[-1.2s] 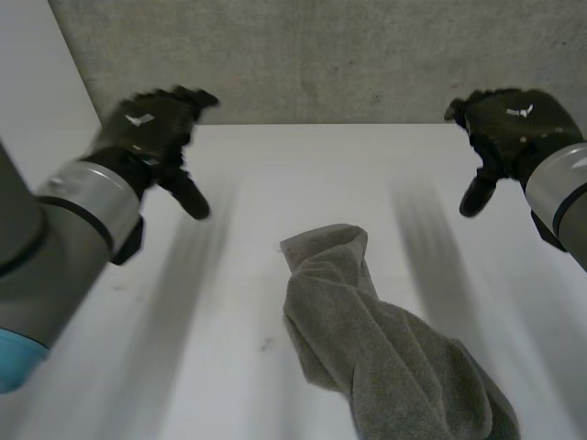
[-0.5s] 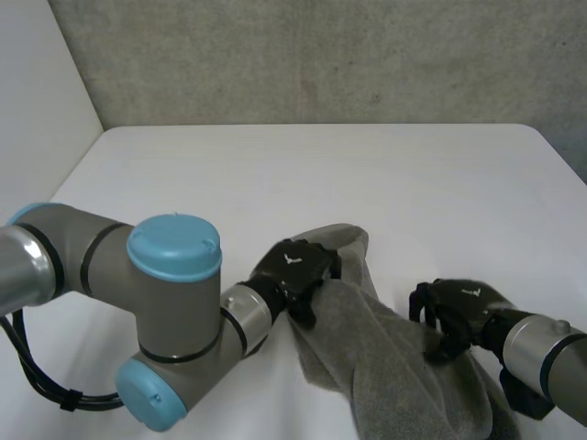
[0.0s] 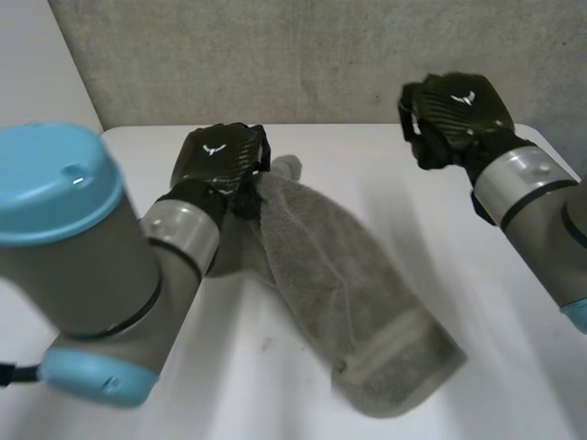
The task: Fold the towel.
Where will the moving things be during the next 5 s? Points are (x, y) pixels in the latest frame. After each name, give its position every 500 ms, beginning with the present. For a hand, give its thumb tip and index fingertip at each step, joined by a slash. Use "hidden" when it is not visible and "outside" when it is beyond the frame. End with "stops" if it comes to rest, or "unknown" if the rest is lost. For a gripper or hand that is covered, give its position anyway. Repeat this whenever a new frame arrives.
gray towel: (321, 281) (306, 311) (293, 335) (293, 335) (292, 245) (290, 155) (289, 64) (280, 134) (271, 203) (262, 272) (262, 272)
left robot hand: (252, 213)/(265, 170) (228, 250)/(243, 180) (211, 285)/(229, 198) (223, 313)/(249, 254) (207, 249)/(225, 195) (190, 184)/(201, 137) (174, 119)/(176, 78) (170, 177)/(174, 137) (166, 234)/(171, 197) (161, 291)/(169, 257) (158, 297)/(164, 266)
right robot hand: (422, 161)/(407, 138) (420, 266)/(394, 210) (416, 350)/(383, 271) (403, 347)/(379, 289) (405, 262)/(384, 214) (408, 177)/(389, 140) (410, 92)/(394, 66) (413, 151)/(399, 130) (415, 211)/(404, 193) (418, 270)/(409, 257) (417, 273)/(408, 259)

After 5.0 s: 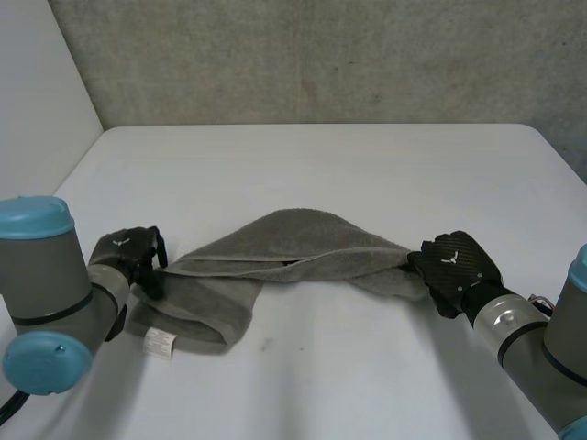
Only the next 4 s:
gray towel: (262, 272) (262, 272) (278, 232) (304, 230) (294, 229) (276, 225) (282, 225) (287, 225) (292, 225)
left robot hand: (158, 297)/(164, 266) (165, 294)/(171, 265) (123, 189)/(132, 173) (102, 153)/(113, 139) (128, 195)/(137, 183) (163, 253)/(169, 240) (152, 242)/(157, 230) (140, 231)/(146, 219) (131, 222)/(137, 211)
right robot hand: (417, 273)/(408, 259) (417, 273)/(408, 259) (475, 201)/(459, 178) (523, 149)/(507, 128) (479, 192)/(465, 176) (413, 257)/(401, 245) (437, 248)/(421, 234) (461, 240)/(441, 224) (480, 234)/(458, 215)

